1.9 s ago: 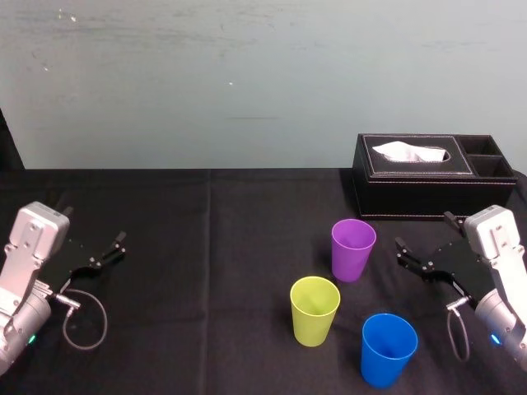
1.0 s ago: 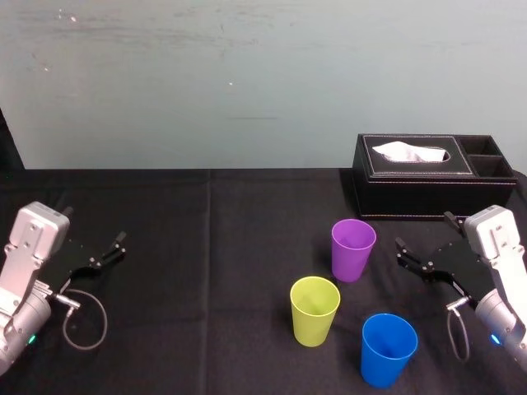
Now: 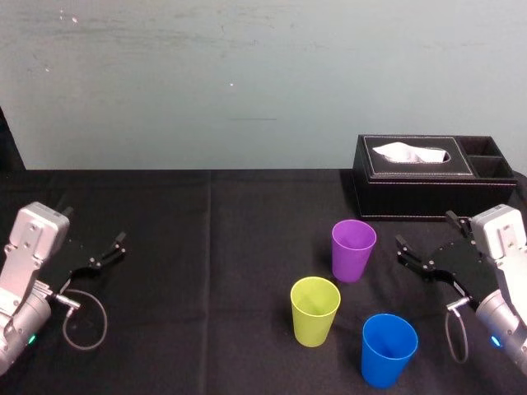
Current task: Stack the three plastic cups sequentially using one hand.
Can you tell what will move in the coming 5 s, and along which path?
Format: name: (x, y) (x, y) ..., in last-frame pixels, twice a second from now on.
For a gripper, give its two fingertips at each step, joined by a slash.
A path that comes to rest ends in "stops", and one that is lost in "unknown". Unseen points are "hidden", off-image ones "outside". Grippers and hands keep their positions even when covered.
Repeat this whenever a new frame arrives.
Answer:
robot's right gripper: (400, 235)/(446, 214) (417, 260)/(465, 240) (422, 332)/(468, 310) (417, 374)/(463, 348) (403, 383)/(448, 353) (385, 380)/(429, 350) (372, 373)/(416, 343) (360, 366)/(402, 337) (354, 363)/(397, 334) (353, 361)/(396, 333) (358, 357)/(390, 336)

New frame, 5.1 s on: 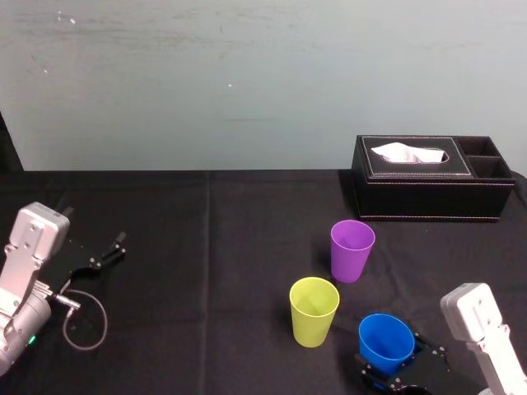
blue plastic cup: (385, 350) (389, 323) (398, 264) (393, 222) (378, 206) (368, 199) (365, 206) (360, 213) (358, 216) (354, 240) (353, 246)
robot's right gripper: (358, 356)/(390, 336) (362, 339)/(393, 318) (372, 262)/(404, 244) (369, 214)/(401, 200) (350, 200)/(380, 188) (340, 199)/(370, 187) (341, 207)/(370, 196) (337, 214)/(366, 203) (335, 218)/(364, 206) (330, 220)/(370, 204) (334, 207)/(376, 190)

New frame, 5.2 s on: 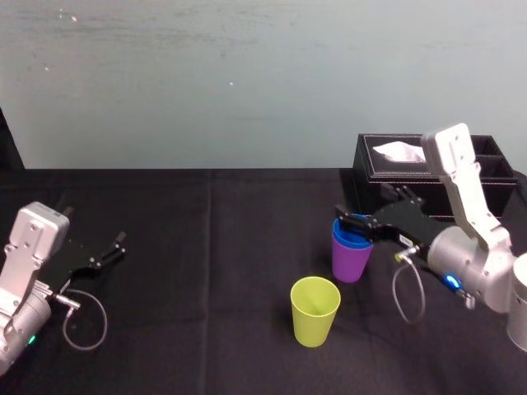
robot's right gripper: (339, 209)/(382, 190) (359, 270)/(401, 248) (346, 340)/(386, 314) (324, 350)/(363, 321) (311, 332)/(351, 307) (298, 329)/(337, 305) (291, 324)/(330, 300) (284, 318)/(323, 295) (284, 318)/(323, 295) (284, 317)/(323, 295) (289, 314)/(317, 297)

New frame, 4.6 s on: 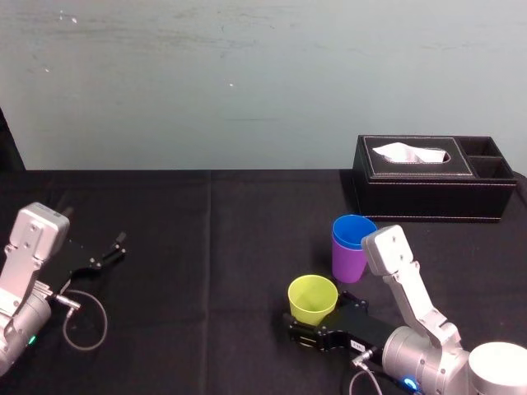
lime green plastic cup: (312, 309) (315, 301) (328, 263) (341, 225) (360, 202) (361, 204) (361, 206) (360, 211) (357, 224) (355, 237) (354, 239)
robot's right gripper: (285, 316)/(321, 295) (289, 314)/(317, 297) (298, 284)/(326, 268) (315, 227)/(345, 212) (334, 204)/(363, 192) (335, 206)/(365, 194) (336, 209)/(365, 197) (337, 211)/(366, 200) (337, 215)/(366, 204) (334, 216)/(370, 202) (332, 217)/(372, 202)

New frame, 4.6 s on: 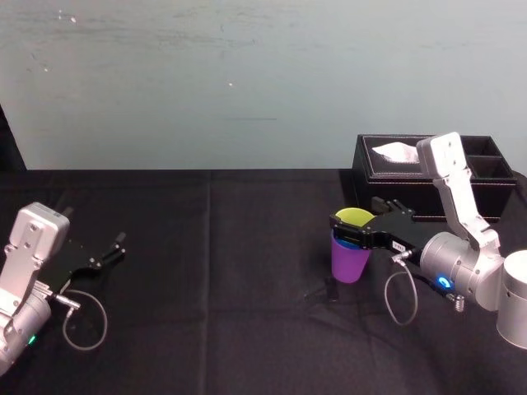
robot's right gripper: (332, 217)/(372, 202) (332, 217)/(372, 202) (340, 216)/(381, 202) (367, 236)/(410, 225) (393, 255)/(438, 250) (389, 263)/(433, 257) stops

